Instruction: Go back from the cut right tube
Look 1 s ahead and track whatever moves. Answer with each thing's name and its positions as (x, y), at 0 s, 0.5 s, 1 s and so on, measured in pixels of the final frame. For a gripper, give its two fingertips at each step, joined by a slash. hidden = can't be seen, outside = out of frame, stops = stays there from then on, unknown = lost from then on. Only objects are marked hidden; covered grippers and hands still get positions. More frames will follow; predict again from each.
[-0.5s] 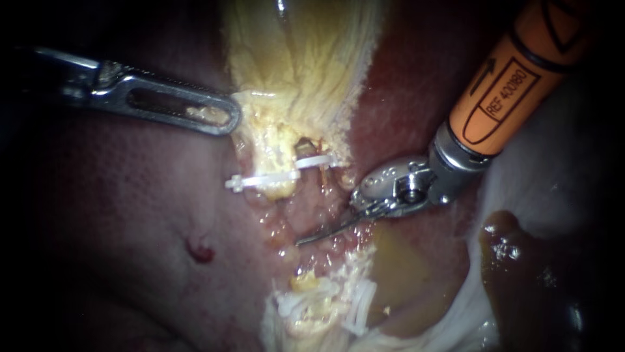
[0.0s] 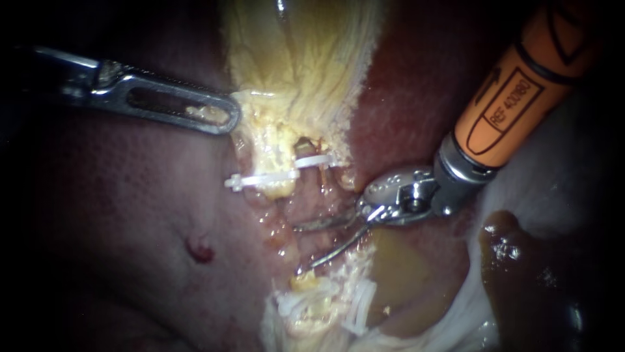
right gripper: (293, 228)/(311, 266) (318, 217)/(330, 262) (390, 172)/(393, 227)

